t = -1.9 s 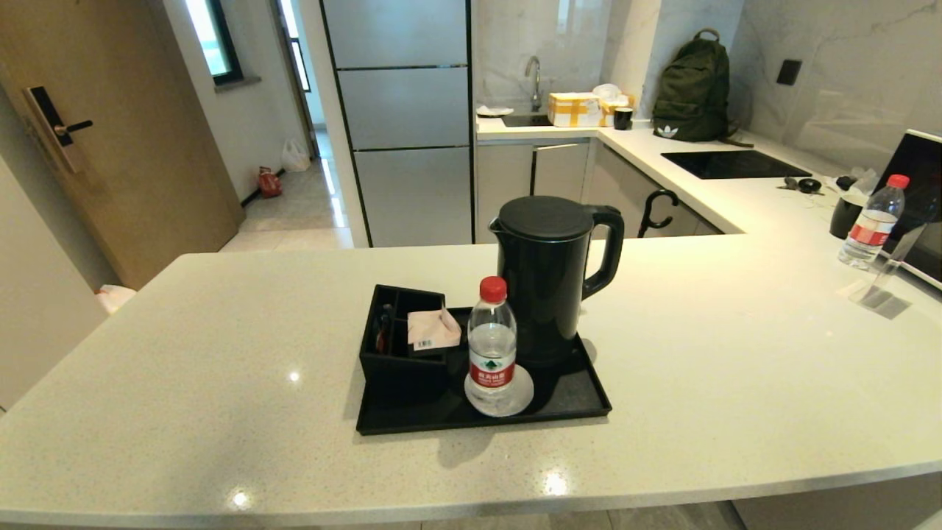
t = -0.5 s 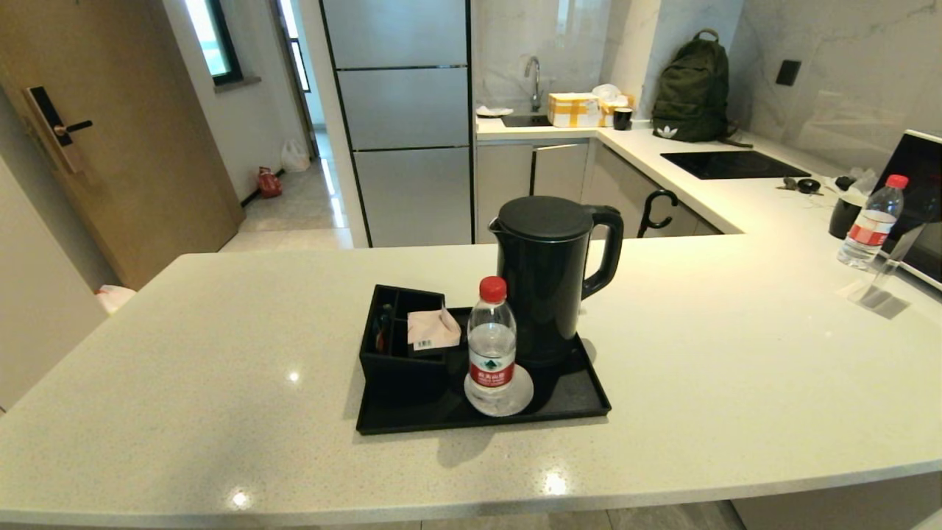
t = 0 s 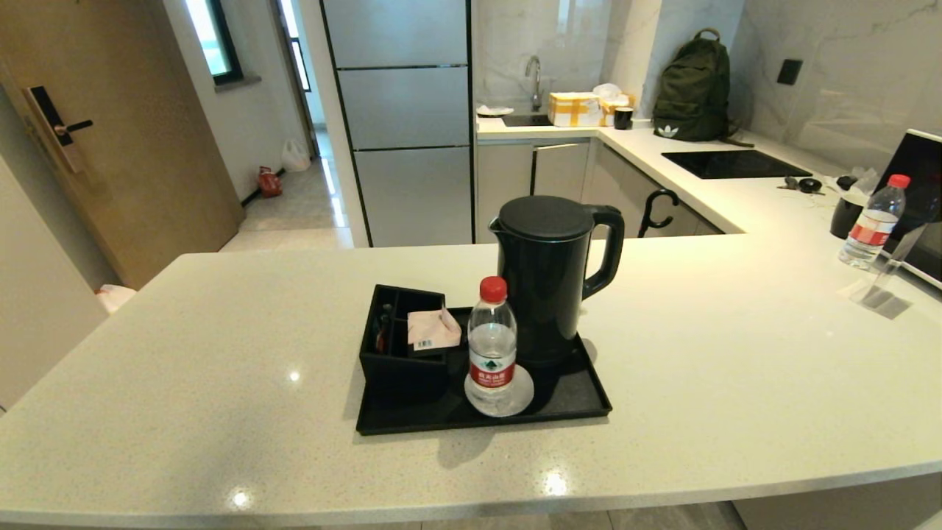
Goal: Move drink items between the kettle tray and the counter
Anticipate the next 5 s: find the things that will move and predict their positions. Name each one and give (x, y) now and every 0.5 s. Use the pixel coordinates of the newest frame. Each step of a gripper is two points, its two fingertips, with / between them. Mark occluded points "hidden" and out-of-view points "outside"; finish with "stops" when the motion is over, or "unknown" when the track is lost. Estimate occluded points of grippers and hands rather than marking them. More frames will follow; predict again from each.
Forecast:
clear water bottle with red cap: (492, 343) (492, 343) (492, 343) (492, 343) (492, 343) (492, 343) (492, 342) (493, 339) (493, 337) (501, 334) (509, 327)
robot's right gripper: outside (778, 472)/(779, 472) (665, 401)/(667, 400) (566, 371)/(568, 370) (512, 396)/(551, 372) (485, 380)/(537, 354) (471, 359)/(528, 335) (464, 345)/(524, 323) (465, 341)/(524, 321) (467, 342)/(525, 322) (483, 337)/(512, 327)

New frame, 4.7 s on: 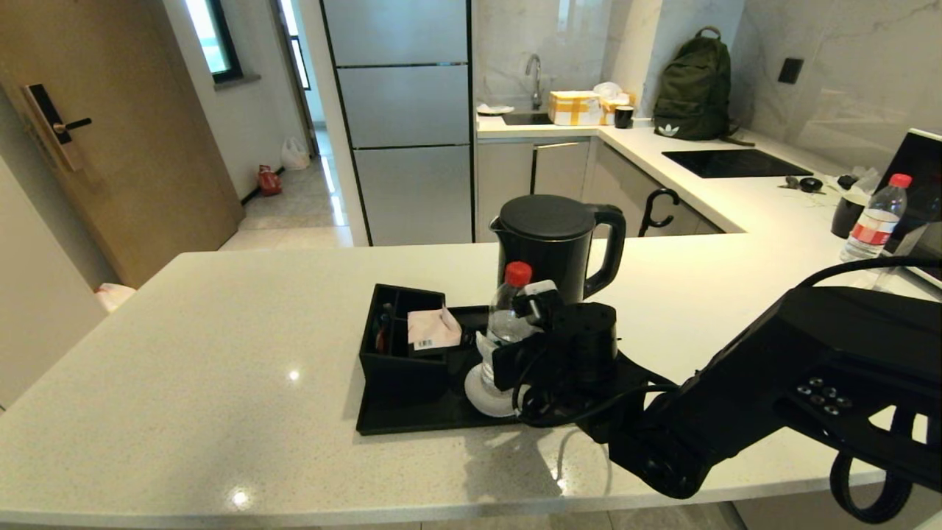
clear water bottle with red cap: (506, 331) (512, 324) (528, 312) (606, 292) (715, 289) (727, 309) (725, 325) (728, 331) (733, 336) stops
robot's right gripper: (478, 339)/(516, 326) (484, 337)/(513, 327) (495, 319)/(526, 309) (578, 284)/(613, 280) (693, 287)/(732, 292) (706, 306)/(744, 313) (700, 322)/(737, 329) (690, 320)/(750, 331) (717, 324)/(798, 337) (758, 327)/(855, 344) (918, 364)/outside

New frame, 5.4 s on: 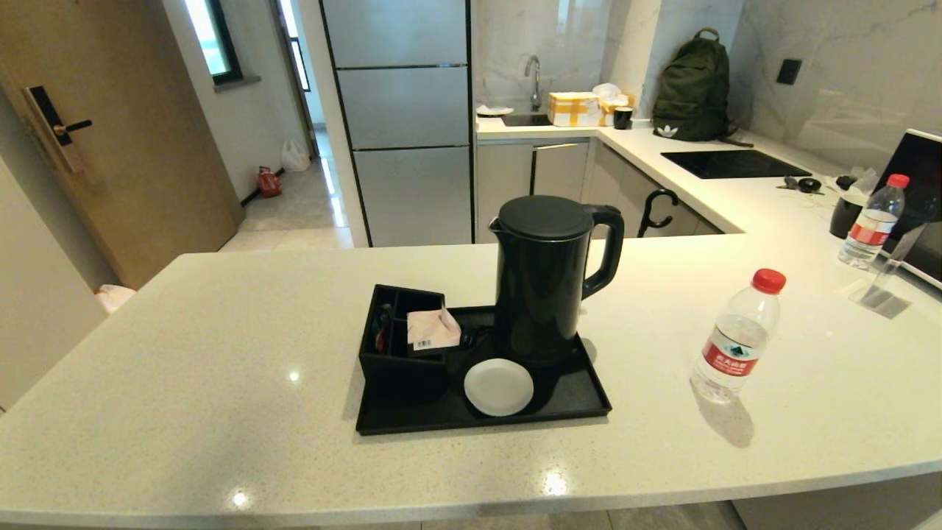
robot's left gripper: outside outside outside outside outside outside outside (130, 416)/(133, 416) (362, 357)/(365, 357) (429, 327)/(432, 328) (437, 318)/(439, 319)

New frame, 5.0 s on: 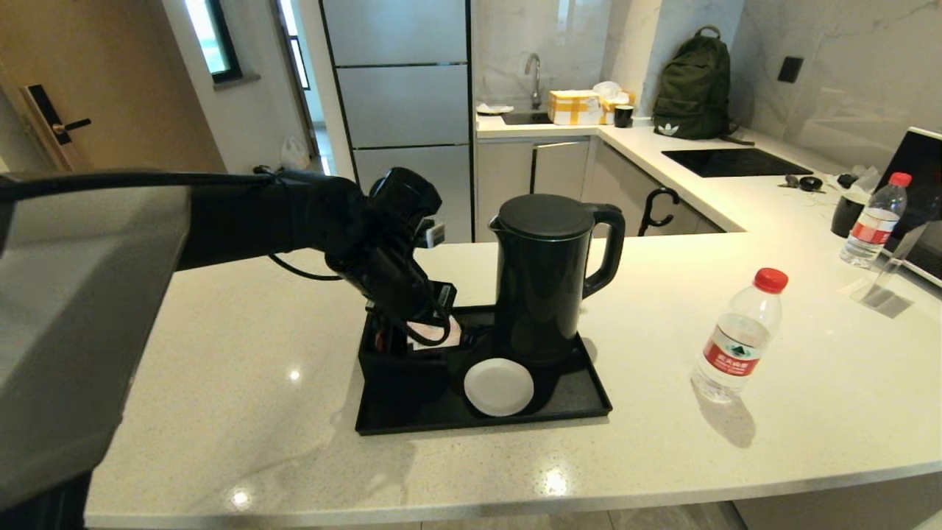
robot's left gripper: (437, 318)/(439, 319) (425, 314)/(460, 318) (412, 316)/(464, 321) (413, 326)/(472, 332) (413, 326)/(474, 333) (415, 323)/(477, 330) (393, 306)/(457, 314) (394, 306)/(458, 313) (420, 316)/(485, 327) (416, 328)/(481, 338) (414, 330)/(479, 340)

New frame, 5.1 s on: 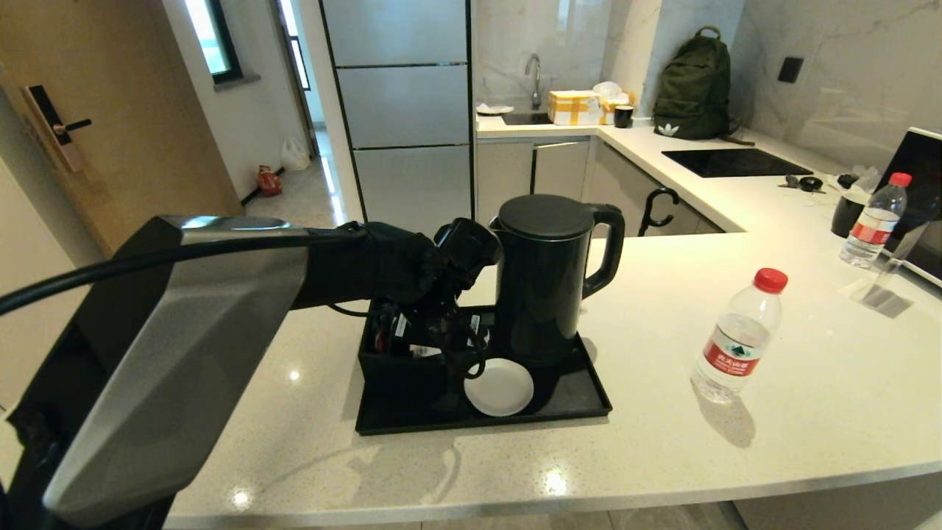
pink and black tea packet: (430, 337) (431, 339) (432, 337) (435, 334) (439, 331) (439, 331) (439, 331) (438, 330) (438, 328) (435, 320) (409, 290)
robot's left gripper: (413, 333)/(478, 342) (410, 339)/(473, 348) (410, 330)/(472, 337) (416, 321)/(479, 320) (416, 321)/(479, 320) (413, 316)/(475, 314) (410, 315)/(472, 313) (418, 319)/(474, 319) (444, 319)/(450, 319) (443, 316)/(448, 316) (412, 286)/(417, 286)

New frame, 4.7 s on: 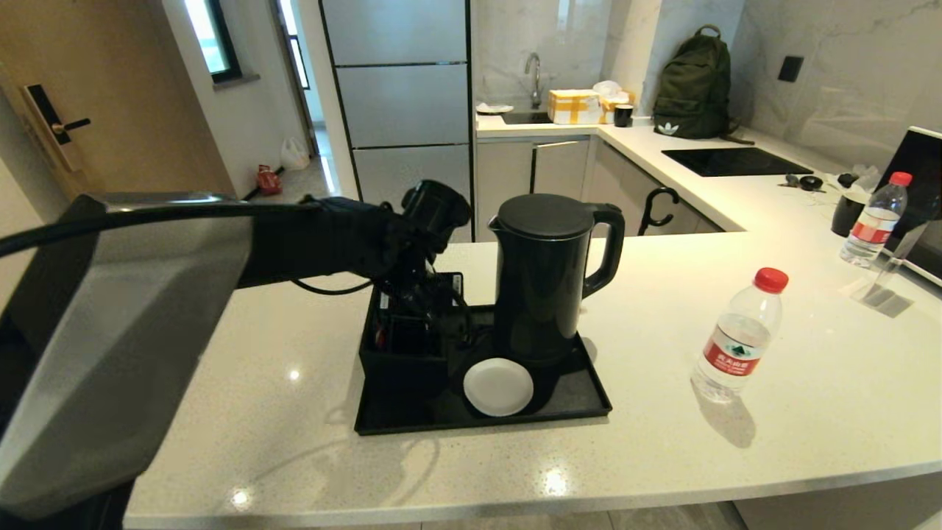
pink and black tea packet: (430, 308) (384, 278) (256, 302) (223, 378) (252, 369) (300, 378) stops
robot's left gripper: (429, 300)/(435, 300) (396, 271)/(401, 271) (254, 287)/(261, 284) (226, 366)/(233, 362) (256, 352)/(262, 349) (256, 365)/(293, 346) (207, 330)/(263, 299) (27, 270)/(31, 267) outside stops

